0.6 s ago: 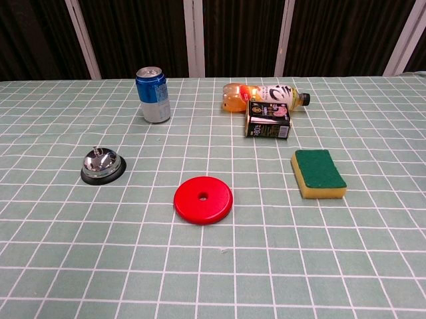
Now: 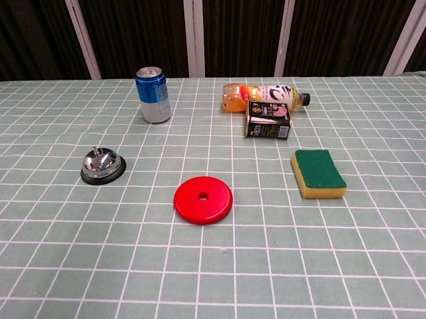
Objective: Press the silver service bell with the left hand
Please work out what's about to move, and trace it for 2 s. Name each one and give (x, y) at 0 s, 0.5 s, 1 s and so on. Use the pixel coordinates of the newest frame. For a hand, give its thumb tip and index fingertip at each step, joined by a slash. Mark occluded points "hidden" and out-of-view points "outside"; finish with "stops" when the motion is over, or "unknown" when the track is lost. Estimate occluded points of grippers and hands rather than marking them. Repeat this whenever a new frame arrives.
left robot hand: outside (0, 173)/(37, 121) (53, 178)/(95, 130) (61, 189)/(100, 144) (59, 194)/(99, 150)

